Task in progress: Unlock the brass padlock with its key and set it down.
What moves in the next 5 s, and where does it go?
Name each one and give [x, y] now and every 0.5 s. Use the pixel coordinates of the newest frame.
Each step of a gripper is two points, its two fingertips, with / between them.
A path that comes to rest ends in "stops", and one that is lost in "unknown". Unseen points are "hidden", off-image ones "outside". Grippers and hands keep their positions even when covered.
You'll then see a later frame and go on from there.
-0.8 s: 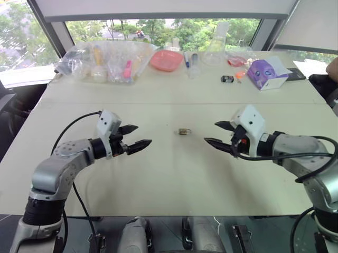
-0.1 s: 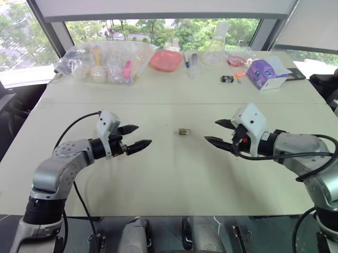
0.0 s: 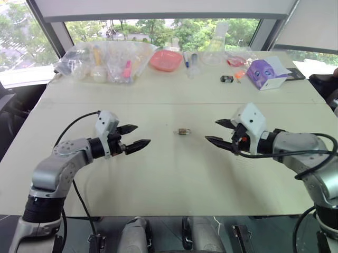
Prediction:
brass padlock: [184, 132] [184, 132] [183, 131] [182, 130] [178, 112] [176, 100] stops
small silver key: [176, 132] [176, 132] [175, 132] [174, 130] [169, 111] [166, 99] [166, 98] [166, 98] [166, 99] [165, 98] hidden
left gripper: [138, 126]/[151, 140] [137, 121]/[147, 139] [140, 119]/[149, 139] [144, 117]/[154, 135] [152, 105]/[160, 116] [160, 98]/[165, 103] [165, 98]/[167, 100] [165, 99]/[167, 101] [161, 99]/[164, 105] [164, 96]/[167, 105] [170, 94]/[173, 100]
right gripper: [215, 122]/[205, 137] [194, 126]/[187, 141] [183, 126]/[178, 140] [181, 125]/[178, 134] [176, 108]/[174, 115] [172, 95]/[171, 104] stops

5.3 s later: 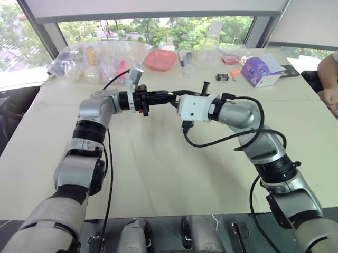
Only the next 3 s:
brass padlock: [175, 98] [178, 98] [171, 96] [173, 98] [172, 101] [180, 115] [194, 139]
left gripper: [173, 93]/[176, 98] [177, 94]/[179, 98] [170, 93]/[172, 96] [172, 94]/[174, 98] [172, 96]/[174, 100] [181, 109]/[181, 113] [198, 131]/[194, 135]
right gripper: [171, 92]/[170, 102] [177, 92]/[172, 104] [198, 70]/[180, 98] [197, 73]/[178, 96] [201, 79]/[182, 99] [214, 98]/[196, 116] [217, 138]/[204, 154]

